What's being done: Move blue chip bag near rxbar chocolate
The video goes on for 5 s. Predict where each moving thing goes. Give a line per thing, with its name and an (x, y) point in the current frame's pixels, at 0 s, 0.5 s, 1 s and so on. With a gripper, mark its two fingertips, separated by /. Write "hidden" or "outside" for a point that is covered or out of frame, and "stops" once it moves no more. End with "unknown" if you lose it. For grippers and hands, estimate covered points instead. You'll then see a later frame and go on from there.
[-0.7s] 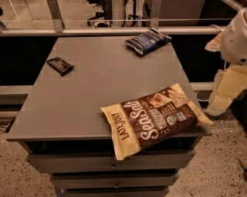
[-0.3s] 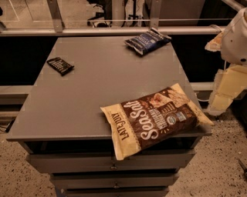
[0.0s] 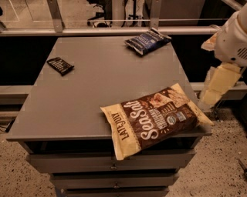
blue chip bag: (147, 42) (147, 42) (147, 42) (147, 42) (147, 42) (147, 42) (146, 41) (145, 40) (139, 37) (126, 33) (107, 37)
robot gripper: (202, 107)/(202, 47) (172, 87)/(183, 41) (147, 69)/(162, 35) (132, 60)/(149, 32) (122, 54)/(140, 30) (126, 55)/(143, 31) (133, 53)/(144, 34) (140, 48)/(145, 37) (138, 40)/(141, 33) (129, 34)/(133, 27) (113, 39)/(117, 30)

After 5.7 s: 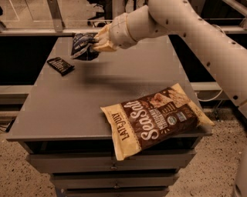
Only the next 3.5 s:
blue chip bag: (85, 47) (82, 54) (80, 59) (78, 60) stops
robot gripper: (93, 48)/(95, 38) (87, 55)/(89, 45) (85, 60)/(86, 51) (84, 63)/(84, 53) (87, 68)/(84, 48) (92, 75)/(85, 39) (94, 77)/(86, 36) (94, 77)/(85, 42)

